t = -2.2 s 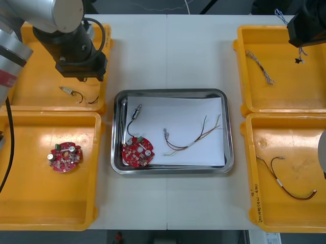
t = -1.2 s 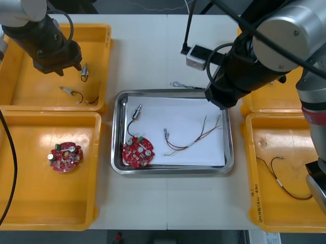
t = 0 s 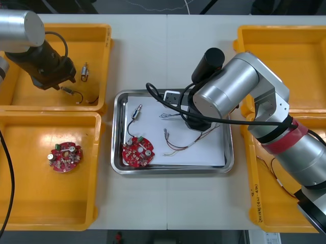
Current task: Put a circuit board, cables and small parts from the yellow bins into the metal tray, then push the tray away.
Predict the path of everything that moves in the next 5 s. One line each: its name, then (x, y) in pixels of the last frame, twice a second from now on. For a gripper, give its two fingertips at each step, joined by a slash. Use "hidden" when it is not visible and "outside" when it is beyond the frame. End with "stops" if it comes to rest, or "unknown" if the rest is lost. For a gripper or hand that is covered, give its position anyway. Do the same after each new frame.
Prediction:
gray and white cable: (186, 118) (188, 116) (190, 113) stops
brass part with black wire: (71, 93) (69, 93) (67, 93) (66, 94) (64, 91) (62, 84) (69, 82) (89, 87) (117, 93) (134, 105) (143, 114)
robot's left gripper: (75, 82)/(61, 89) (74, 86)/(61, 92) (76, 91)/(62, 97) (71, 93)/(67, 95) (71, 91)/(67, 93) (66, 80)/(62, 82) (75, 77)/(70, 78) (96, 85)/(91, 85) (127, 92)/(122, 92) (146, 106)/(142, 105) (155, 115)/(150, 114)
robot's right gripper: (193, 115)/(193, 115) (194, 116)/(195, 114) (194, 120)/(197, 105) (196, 126)/(199, 111) (209, 124)/(212, 108) (239, 105)/(249, 89) (289, 115)/(307, 107) (319, 129)/outside (322, 136)/outside (316, 133)/outside (317, 132)/outside

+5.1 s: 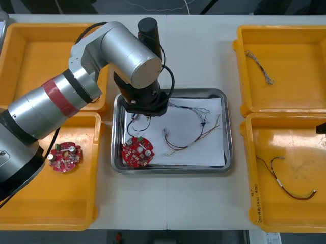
robot's left gripper: (154, 115)/(150, 115) (152, 117)/(148, 116) (158, 118)/(142, 116) (159, 117)/(143, 116) (151, 101)/(134, 101) (118, 90)/(99, 91) (87, 82)/(68, 85) (53, 103)/(34, 105) (35, 110)/(16, 113) (24, 110)/(4, 113) (25, 110)/(5, 114)
robot's right gripper: (317, 131)/outside (316, 131)/outside (317, 131)/outside (316, 131)/outside (318, 130)/outside (294, 128)/(313, 123) (258, 154)/(271, 142) (215, 171)/(221, 152) (181, 170)/(182, 151) (174, 184)/(172, 166) (168, 182)/(167, 165)

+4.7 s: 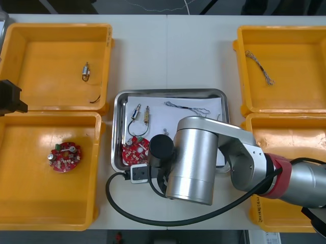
gray and white cable: (191, 111) (191, 111) (187, 110) (185, 100) (187, 80) (188, 65) (187, 51) (190, 40) (194, 35) hidden hidden
brass part with black wire: (144, 120) (144, 120) (142, 121) (140, 111) (143, 89) (145, 72) (145, 58) (150, 46) (154, 38) stops
metal tray: (172, 132) (172, 132) (170, 130) (168, 119) (169, 97) (170, 79) (170, 65) (173, 53) (177, 47) stops
red circuit board: (138, 152) (138, 152) (137, 153) (136, 142) (138, 118) (138, 99) (138, 84) (143, 71) (146, 62) stops
silver part with black wire: (133, 118) (133, 118) (131, 119) (129, 110) (132, 88) (135, 70) (136, 57) (140, 45) (145, 37) stops
multicolored wire harness: (192, 138) (192, 138) (190, 136) (187, 124) (189, 103) (189, 86) (189, 71) (192, 59) (195, 55) stops
robot's right gripper: (171, 185)/(170, 167) (169, 181)/(168, 163) (169, 174)/(169, 168) (168, 161)/(168, 156) (170, 134)/(170, 130) (167, 117)/(167, 113) (167, 99)/(167, 96) (172, 85)/(172, 82) (172, 77)/(173, 74) (171, 82)/(172, 66) (164, 90)/(168, 74)

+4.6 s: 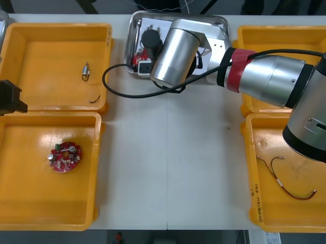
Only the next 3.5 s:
robot's right gripper: (172, 84)/(173, 69) (168, 95)/(172, 79) (191, 110)/(199, 94) (232, 122)/(248, 111) (282, 136)/(301, 132) (316, 141)/outside outside outside

